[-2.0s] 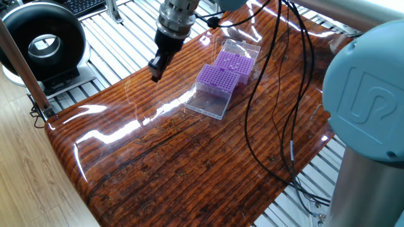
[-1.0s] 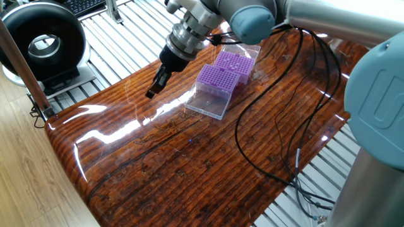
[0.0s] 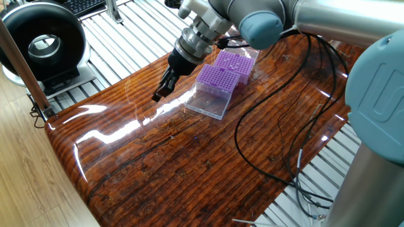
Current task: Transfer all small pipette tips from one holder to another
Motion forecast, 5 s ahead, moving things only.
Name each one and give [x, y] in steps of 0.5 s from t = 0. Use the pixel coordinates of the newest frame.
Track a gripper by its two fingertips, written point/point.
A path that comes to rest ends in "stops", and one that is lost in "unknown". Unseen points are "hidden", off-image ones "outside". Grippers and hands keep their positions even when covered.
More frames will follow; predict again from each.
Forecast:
gripper: [153, 100]/[155, 95] [153, 101]/[155, 96] [154, 100]/[156, 95] [162, 101]/[164, 95] [168, 101]/[171, 96] [171, 102]/[173, 96] [170, 103]/[173, 97] [165, 104]/[168, 99] [163, 106]/[165, 101] stops

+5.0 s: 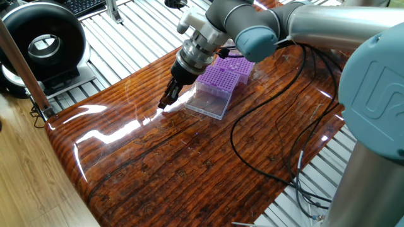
gripper: [162, 109]/[163, 103] [162, 110]/[162, 104] [161, 113]/[162, 106] [160, 114]/[161, 108] [159, 114]/[160, 108] [158, 114]/[159, 107] [158, 113]/[159, 106] [157, 112]/[158, 105] [157, 115]/[158, 108] stops

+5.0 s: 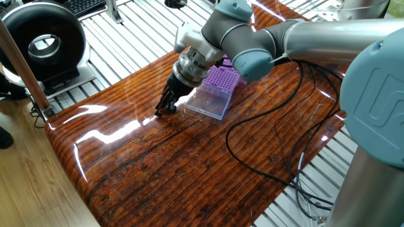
gripper: [160, 117]/[161, 110] [159, 113]/[160, 109] [159, 111]/[159, 109] [159, 106]/[159, 106] [161, 104]/[162, 104] [168, 107]/[170, 102] [169, 108]/[172, 103] [171, 107]/[174, 101] [165, 108]/[169, 102] [163, 107]/[166, 101] [161, 107]/[165, 101]

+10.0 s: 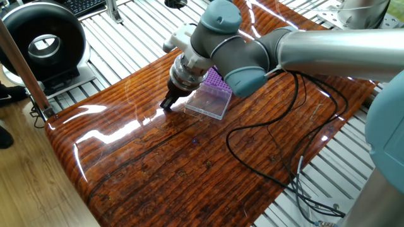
small clear pipette tip: [165, 109] [165, 109] [165, 108] [169, 105] [172, 102] [172, 102] [183, 90] [187, 86] [196, 78] [203, 73] [203, 73]
gripper: [169, 108]/[169, 108] [170, 107]/[170, 107] [172, 105]/[172, 105] [174, 104]/[174, 103] [177, 101]/[177, 100] [180, 97]/[180, 97] [186, 91]/[187, 91] [192, 85]/[192, 85] [198, 80]/[198, 80] [207, 74]/[207, 74] [215, 69]/[215, 68]

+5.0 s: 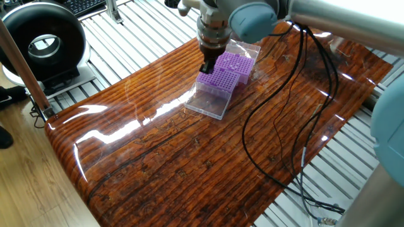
small clear pipette tip: [203, 73] [203, 73] [203, 73] [211, 71] [229, 67] [233, 66] stops
gripper: [209, 73]/[209, 72] [217, 68]/[217, 67] [225, 65]/[226, 65] [231, 65]/[231, 65] [236, 64]/[236, 64] [239, 65]/[240, 64] [244, 65]/[244, 64] [247, 65]/[247, 65] stops

